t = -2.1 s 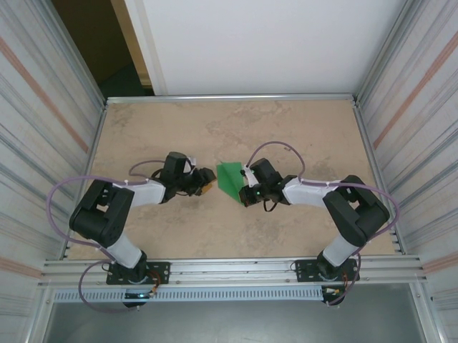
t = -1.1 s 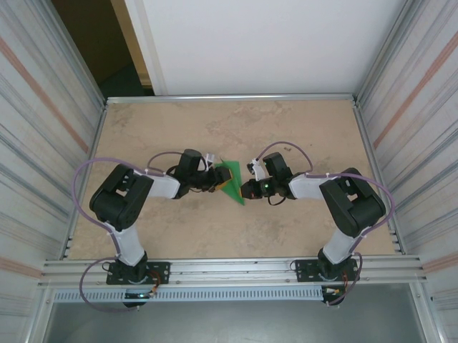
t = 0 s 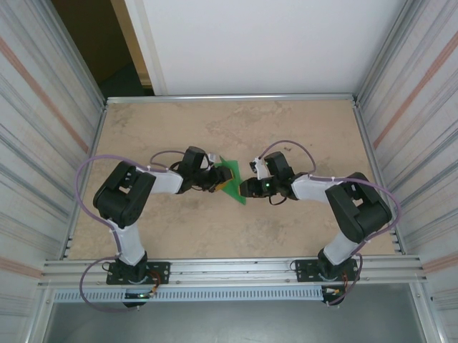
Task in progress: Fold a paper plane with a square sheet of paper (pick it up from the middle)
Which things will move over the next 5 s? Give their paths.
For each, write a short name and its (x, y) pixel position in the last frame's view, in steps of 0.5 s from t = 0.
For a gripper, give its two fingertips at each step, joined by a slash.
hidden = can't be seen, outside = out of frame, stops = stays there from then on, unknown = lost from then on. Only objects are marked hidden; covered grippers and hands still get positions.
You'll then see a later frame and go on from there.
robot's left gripper: (226, 184)/(233, 179) (226, 184)/(233, 178) (226, 184)/(233, 179) (226, 184)/(233, 179) (223, 183)/(229, 178) (218, 187)/(224, 183) (218, 187)/(224, 182) (220, 189)/(225, 185) (223, 186)/(229, 182) stops
robot's right gripper: (238, 191)/(244, 191) (236, 193)/(244, 191) (237, 192)/(243, 191) (238, 192)/(240, 191) (237, 193)/(238, 193) (235, 195)/(235, 195) (232, 198)/(233, 198) (232, 197)/(233, 197) (233, 197)/(233, 197) stops

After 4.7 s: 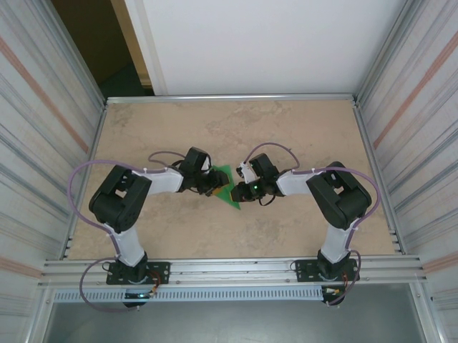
robot's right gripper: (231, 197)/(234, 197) (233, 192)/(237, 192) (234, 191)/(238, 192) (233, 198)/(236, 198) (235, 202)/(236, 202) (235, 202)/(236, 202) (235, 201)/(237, 201) (235, 201)/(237, 201) (238, 192)/(242, 193) stops

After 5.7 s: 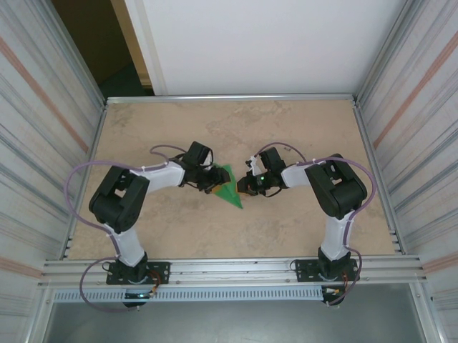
robot's left gripper: (221, 188)/(230, 182) (227, 182)/(231, 179) stops
robot's right gripper: (235, 191)/(236, 191) (234, 191)/(236, 191) (234, 191)/(236, 191) (233, 190)/(236, 191) (236, 195)/(240, 196) (238, 199)/(240, 200) (238, 201)/(239, 201) (237, 202)/(241, 203) (238, 201)/(241, 202) (238, 204)/(240, 205) (238, 206)/(239, 206)

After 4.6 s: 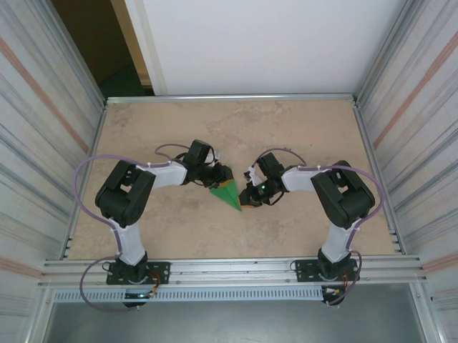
robot's right gripper: (238, 205)/(240, 205) (238, 206)/(239, 206) (238, 206)/(239, 206) (238, 206)/(239, 206) (238, 206)/(239, 206) (238, 206)/(239, 206) (238, 203)/(243, 204) (235, 195)/(237, 196) (230, 197)/(231, 197) (232, 199)/(234, 199) (233, 200)/(234, 200)

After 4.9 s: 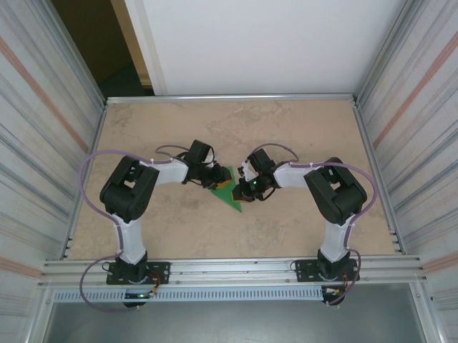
robot's right gripper: (232, 199)/(234, 200) (233, 200)/(235, 200) (234, 199)/(236, 200) (234, 190)/(235, 191) (228, 193)/(229, 193) (229, 194)/(230, 195) (237, 203)/(238, 203) (242, 209)/(242, 209) (239, 196)/(240, 196) (233, 196)/(233, 196) (233, 196)/(234, 196)

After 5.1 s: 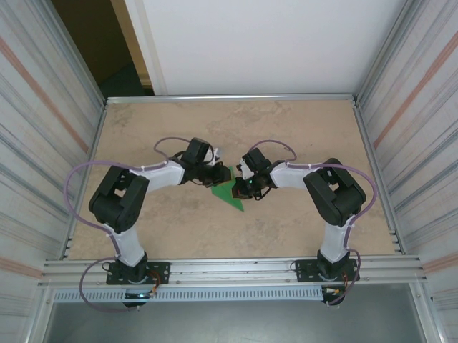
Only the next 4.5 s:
green folded paper: (226, 186) (226, 186) (226, 186) (227, 185) (227, 185) (227, 185) (226, 183) (225, 177) (223, 150) (223, 149)
robot's left gripper: (230, 180)/(232, 179) (229, 188)/(232, 187) (216, 172)/(219, 171) (204, 163)/(207, 161) (192, 170)/(202, 162) (186, 173)/(199, 161) (190, 172)/(202, 160) (200, 167)/(211, 157) (216, 155)/(222, 151) (225, 156)/(227, 154)
robot's right gripper: (233, 196)/(234, 196) (233, 197)/(234, 197) (234, 197)/(234, 197) (233, 195)/(236, 195) (239, 172)/(247, 174) (234, 177)/(240, 178) (233, 178)/(237, 179) (232, 165)/(232, 165) (231, 141)/(231, 141) (229, 140)/(229, 140)

